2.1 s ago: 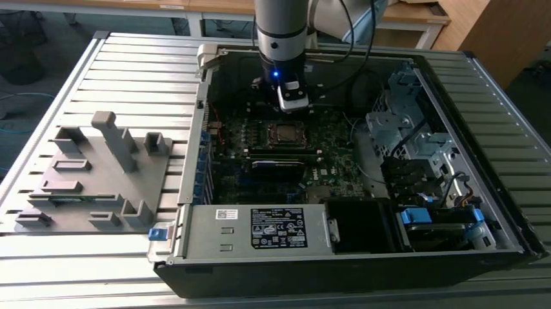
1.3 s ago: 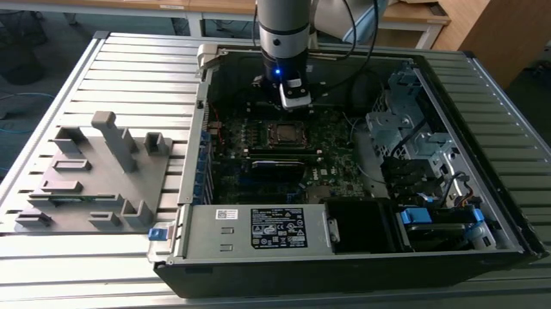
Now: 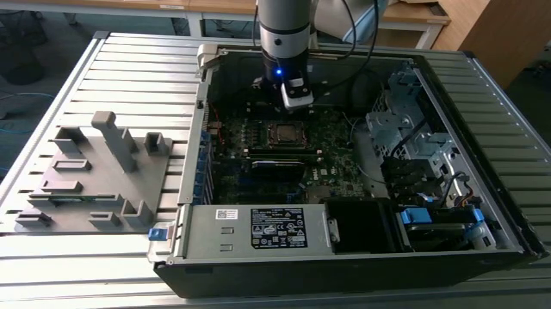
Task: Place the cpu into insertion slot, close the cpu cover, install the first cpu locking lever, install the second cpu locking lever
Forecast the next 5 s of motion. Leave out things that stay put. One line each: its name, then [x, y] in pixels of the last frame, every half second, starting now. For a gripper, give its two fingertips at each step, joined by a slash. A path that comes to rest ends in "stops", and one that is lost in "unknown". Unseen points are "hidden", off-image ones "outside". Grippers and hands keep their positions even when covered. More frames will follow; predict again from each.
metal cpu locking lever: [274, 115] [274, 115] [276, 116] [279, 118] [281, 119] [282, 121] stops

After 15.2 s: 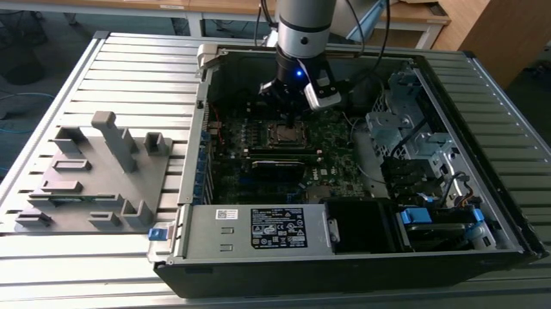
gripper: [291, 125]/[291, 125] [291, 124]/[291, 124] [291, 125]/[291, 125] [291, 126]/[291, 126] [292, 128]/[291, 128] [292, 130]/[292, 130] [292, 131]/[292, 131] [292, 133]/[292, 133] [292, 135]/[292, 135] [290, 136]/[290, 136] [287, 137]/[287, 137]

